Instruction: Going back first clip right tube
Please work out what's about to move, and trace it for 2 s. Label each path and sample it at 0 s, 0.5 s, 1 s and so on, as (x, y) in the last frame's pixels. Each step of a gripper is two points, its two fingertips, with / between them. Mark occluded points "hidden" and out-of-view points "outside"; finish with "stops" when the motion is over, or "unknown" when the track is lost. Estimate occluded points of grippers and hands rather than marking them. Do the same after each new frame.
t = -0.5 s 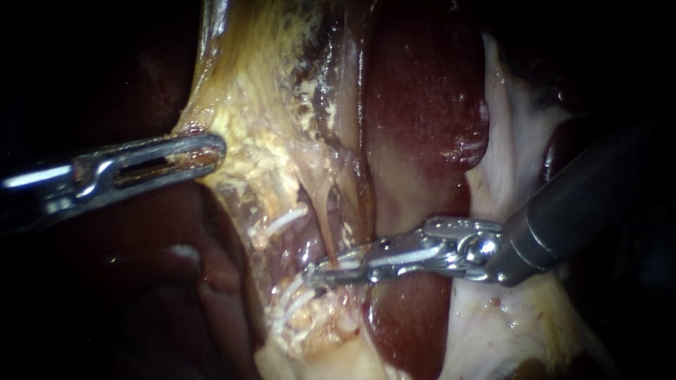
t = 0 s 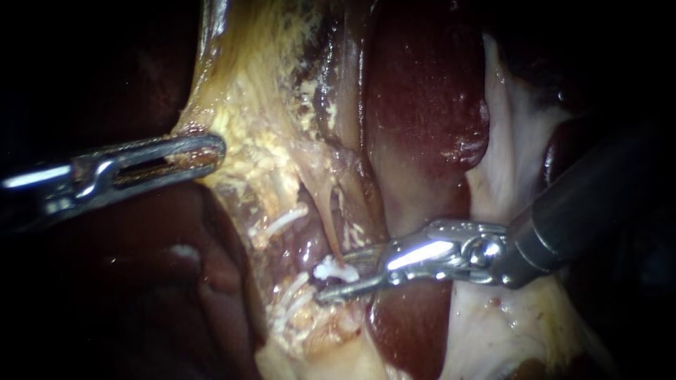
yellowish gallbladder: (278, 103) (278, 103) (280, 104) (292, 104) (306, 102)
left gripper: (224, 144)/(219, 161) (223, 144)/(218, 161) (227, 145)/(222, 163) (253, 143)/(248, 161) (281, 138)/(276, 156)
right gripper: (328, 260)/(316, 299) (357, 237)/(354, 294) (394, 199)/(394, 265) (403, 184)/(404, 252) (402, 185)/(404, 252)

